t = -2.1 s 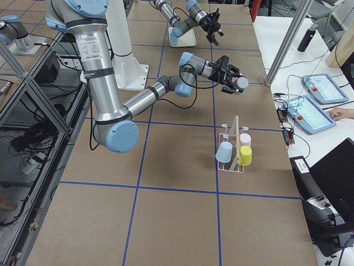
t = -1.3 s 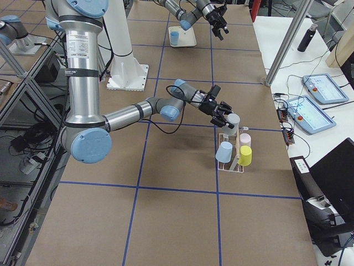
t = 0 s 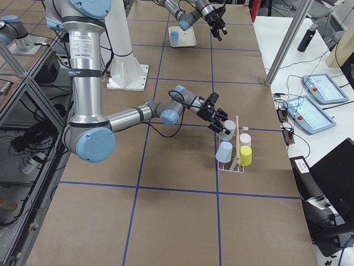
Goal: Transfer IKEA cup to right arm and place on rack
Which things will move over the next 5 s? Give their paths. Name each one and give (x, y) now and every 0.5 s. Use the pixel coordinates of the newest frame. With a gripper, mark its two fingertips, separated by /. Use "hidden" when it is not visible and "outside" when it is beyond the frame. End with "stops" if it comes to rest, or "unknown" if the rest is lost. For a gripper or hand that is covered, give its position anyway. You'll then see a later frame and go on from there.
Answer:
grey cup: (227, 130) (227, 133) (227, 133) (227, 131) (228, 129) (227, 131) (226, 134) (225, 136) stops
robot's left gripper: (221, 41)/(225, 35) (221, 41)/(226, 35) (221, 41)/(226, 35) (221, 41)/(225, 35) (221, 41)/(226, 35) (221, 41)/(225, 35) (221, 42)/(225, 36) (221, 42)/(225, 36) (220, 42)/(225, 35) (219, 40)/(224, 35) (220, 26)/(224, 23)
robot's right gripper: (233, 125)/(230, 133) (233, 128)/(230, 136) (232, 129)/(229, 136) (233, 125)/(231, 133) (234, 124)/(231, 132) (233, 127)/(230, 134) (233, 127)/(230, 135) (232, 125)/(228, 135) (233, 118)/(230, 129) (238, 103)/(235, 116) (228, 84)/(226, 99)

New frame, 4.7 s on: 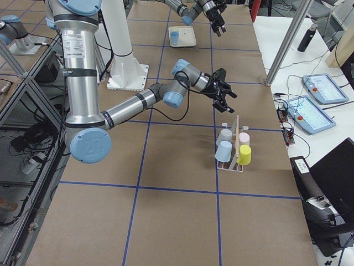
white cup: (175, 33) (175, 33) (175, 33) (175, 33) (175, 33) (175, 33) (175, 33) (175, 32) (176, 31) (184, 28) (199, 24)
robot's left gripper: (220, 37)/(224, 33) (218, 21)/(221, 19) (200, 18)/(202, 18) (187, 20)/(187, 22) (177, 23)/(177, 26) (175, 25)/(174, 28) (174, 27)/(174, 29) (174, 28)/(174, 30) (174, 29)/(174, 29) (180, 22)/(180, 22) (197, 19)/(197, 19)
robot's right gripper: (236, 98)/(234, 112) (224, 76)/(222, 91) (219, 59)/(216, 75) (217, 56)/(213, 72) stops

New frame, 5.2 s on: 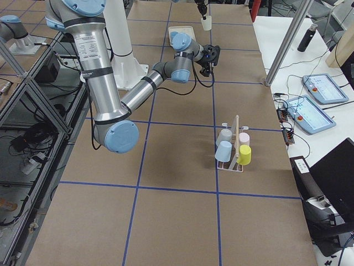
white cup: (206, 23) (210, 26) (214, 30) (217, 34) (215, 38) (213, 41) (211, 44) (210, 45) (209, 46) (215, 51) (221, 55)
robot's left gripper: (204, 20)/(204, 20) (212, 23)/(212, 23) (216, 30)/(216, 30) (212, 37)/(212, 37) (209, 42)/(209, 41) (206, 43)/(206, 43) (205, 46)/(205, 45) (203, 47)/(203, 46) (201, 48)/(202, 47) (198, 51)/(204, 41) (200, 50)/(206, 36)
robot's right gripper: (216, 57)/(212, 73) (215, 53)/(211, 68) (216, 47)/(210, 63) (215, 41)/(210, 56) (212, 37)/(207, 53) (212, 38)/(207, 53) (213, 38)/(208, 53) (213, 38)/(208, 53) (213, 40)/(209, 52) (214, 41)/(211, 52) (221, 46)/(218, 57)

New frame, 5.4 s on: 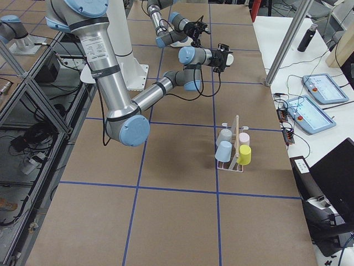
white cup: (226, 59) (239, 76) (253, 94) (261, 107) (261, 117) (258, 121) (254, 123) (251, 124) (248, 125) (245, 134) (245, 134)
robot's left gripper: (204, 48)/(209, 34) (213, 48)/(217, 37) (217, 45)/(222, 39) (217, 41)/(222, 38) stops
robot's right gripper: (231, 53)/(228, 65) (245, 68)/(244, 79) (260, 88)/(258, 98) (271, 104)/(269, 112) (269, 113)/(267, 121) (265, 118)/(264, 126) (261, 120)/(260, 128) (256, 119)/(255, 127) (254, 120)/(253, 128) (253, 117)/(252, 127) (255, 108)/(254, 118)

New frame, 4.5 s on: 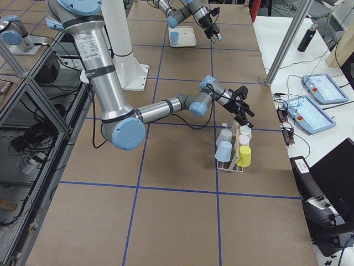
robot's left gripper: (215, 43)/(220, 40) (216, 41)/(221, 38) (219, 32)/(225, 29) (217, 17)/(223, 16) (203, 12)/(207, 14) (190, 16)/(192, 20) (180, 25)/(181, 29) (175, 29)/(175, 33) (173, 30)/(173, 34) (173, 31)/(173, 35) (173, 33)/(173, 35)
robot's right gripper: (253, 117)/(252, 127) (255, 107)/(254, 118) (257, 89)/(257, 101) (249, 67)/(248, 82) (237, 45)/(234, 61) (228, 38)/(224, 55) (225, 39)/(221, 55) (224, 40)/(220, 55) stops

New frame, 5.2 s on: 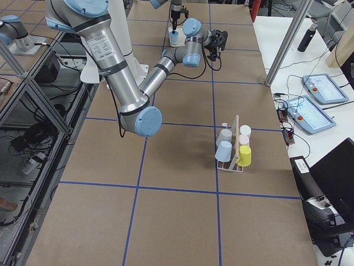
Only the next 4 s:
light blue cup: (174, 38) (186, 32) (198, 25) (214, 24) (220, 25) (219, 26) (218, 28) (214, 31) (215, 34)
robot's left gripper: (173, 34)/(173, 34) (181, 25)/(181, 25) (197, 22)/(197, 22) (211, 23)/(211, 23) (218, 24)/(218, 24) (216, 28)/(216, 28) (210, 32)/(211, 32) (207, 35)/(207, 35) (208, 38)/(208, 38)
robot's right gripper: (222, 42)/(218, 58) (221, 42)/(218, 58) (221, 41)/(218, 56) (221, 38)/(217, 54) (222, 33)/(217, 49) (222, 31)/(217, 47) (222, 31)/(217, 47) (221, 33)/(215, 48) (218, 34)/(213, 49)

